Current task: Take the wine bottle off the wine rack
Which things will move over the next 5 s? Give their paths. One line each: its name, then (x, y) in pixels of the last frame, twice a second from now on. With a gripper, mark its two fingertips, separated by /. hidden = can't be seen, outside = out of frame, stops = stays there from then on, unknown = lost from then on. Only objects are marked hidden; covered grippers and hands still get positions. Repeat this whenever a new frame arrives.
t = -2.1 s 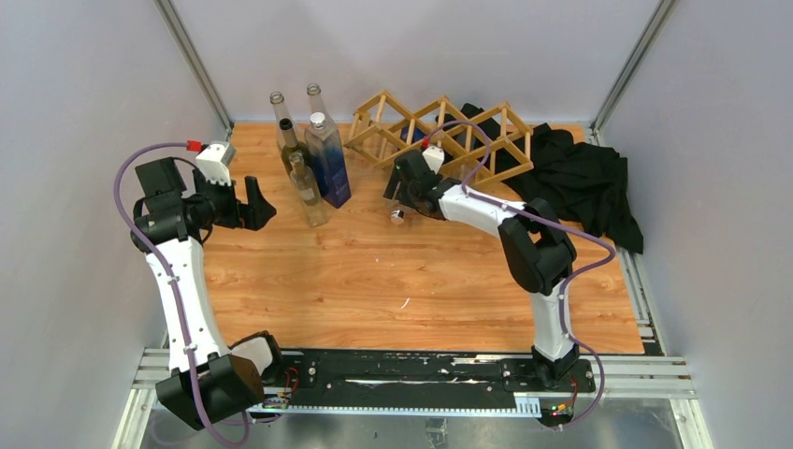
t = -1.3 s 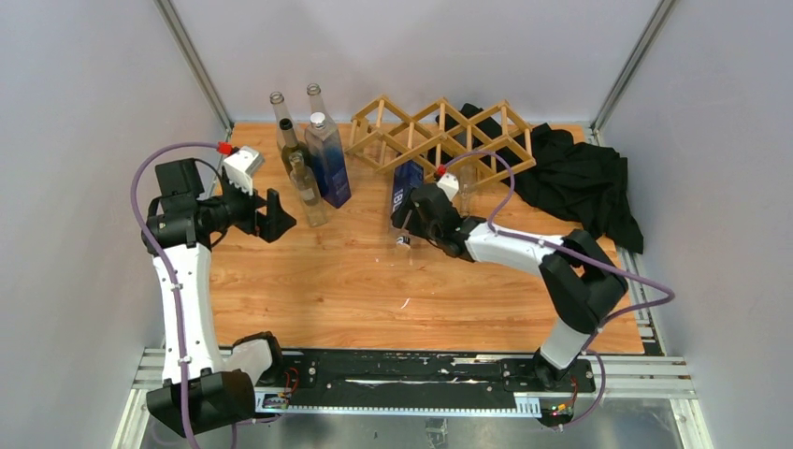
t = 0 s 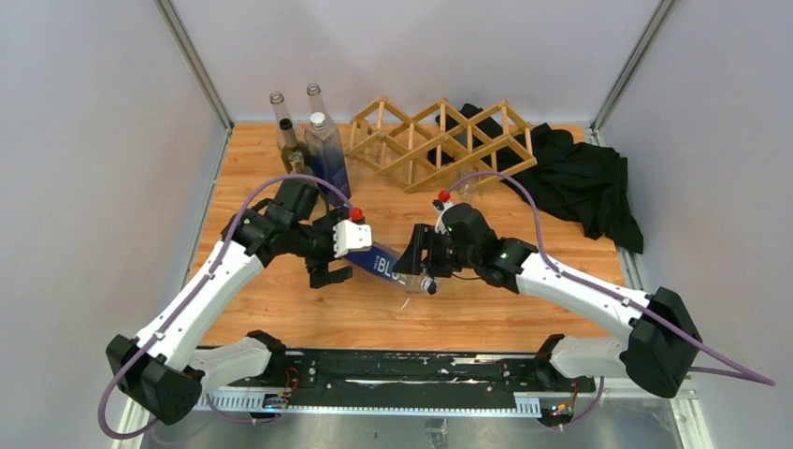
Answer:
blue square glass bottle: (384, 264) (361, 281) (351, 280) (349, 274) (355, 248) (361, 225) (363, 225) (363, 217) (351, 196) (338, 183) (334, 181)
robot's left gripper: (343, 240)/(345, 280) (351, 249)/(347, 288) (351, 262)/(342, 300) (348, 260)/(345, 286) (346, 237)/(353, 261) (361, 231)/(366, 252) (360, 235)/(364, 261) (265, 175)/(296, 188) (240, 176)/(275, 182) stops
robot's right gripper: (394, 268)/(413, 270) (376, 277)/(393, 282) (372, 275)/(386, 281) (372, 269)/(386, 276) (392, 226)/(404, 222) (372, 228)/(385, 206) (349, 225)/(357, 204) (351, 208)/(368, 189) (332, 187)/(352, 172) (323, 174)/(344, 162) (315, 172)/(345, 154)

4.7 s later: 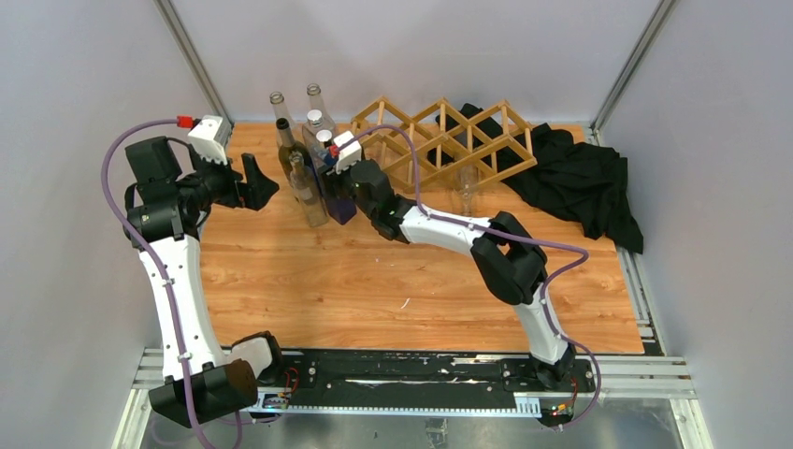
clear glass bottle: (467, 180) (467, 180) (467, 180) (467, 180) (467, 180) (467, 180) (468, 189) (466, 208) (448, 241) (406, 252) (374, 247)
robot's left gripper: (243, 176)/(278, 183) (246, 178)/(280, 186) (247, 178)/(280, 186) (251, 180)/(283, 188) (253, 181)/(285, 188) (254, 181)/(286, 188) (258, 181)/(288, 191) (294, 192)/(319, 215) (327, 217)/(341, 252) (356, 234)/(360, 271) (357, 243)/(358, 281)
robot's right gripper: (320, 175)/(341, 162) (323, 163)/(355, 145) (429, 173)/(466, 172) (463, 198)/(491, 206) (455, 194)/(478, 202) (457, 198)/(468, 202) (461, 214)/(470, 218) (472, 236)/(480, 241) (477, 261)/(484, 266) (439, 261)/(446, 264) (406, 257)/(412, 258)

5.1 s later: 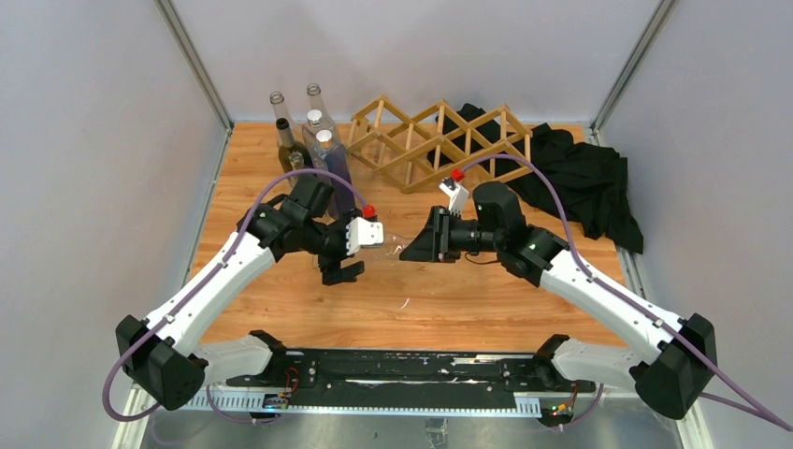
clear glass bottle: (368, 246) (377, 237) (383, 236) (376, 220) (363, 206) (360, 196) stops
robot's left gripper: (357, 246)/(358, 279) (361, 235)/(366, 260) (382, 243)/(383, 265) (326, 199)/(343, 221) (261, 195)/(290, 203) (256, 197)/(287, 206) (256, 198)/(287, 207) (256, 198)/(287, 207) (258, 198)/(288, 207) (274, 211)/(304, 217) (287, 215)/(317, 224)
robot's right gripper: (400, 256)/(407, 257) (402, 245)/(417, 242) (374, 232)/(387, 215) (364, 219)/(380, 202) (344, 206)/(363, 190) (338, 199)/(357, 182) (344, 195)/(364, 180) (345, 193)/(373, 173) (404, 178)/(439, 163) (521, 205)/(560, 214) (556, 232)/(590, 248)

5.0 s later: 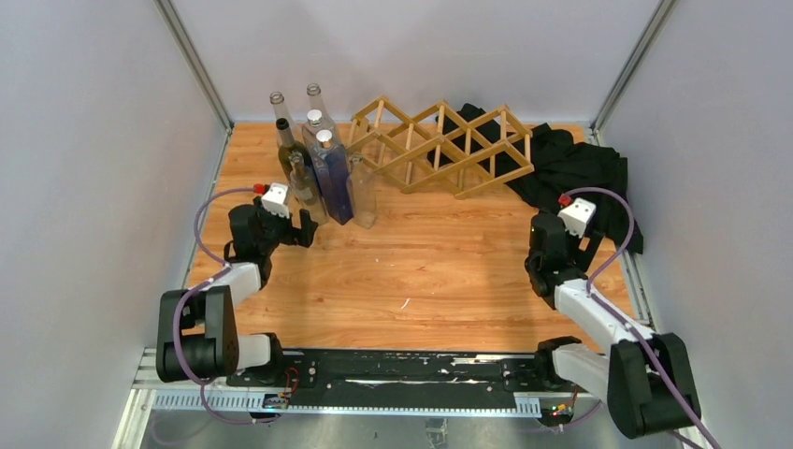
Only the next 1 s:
robot's right gripper: (556, 230)/(591, 246) (535, 229)/(570, 237) (529, 225)/(565, 230)

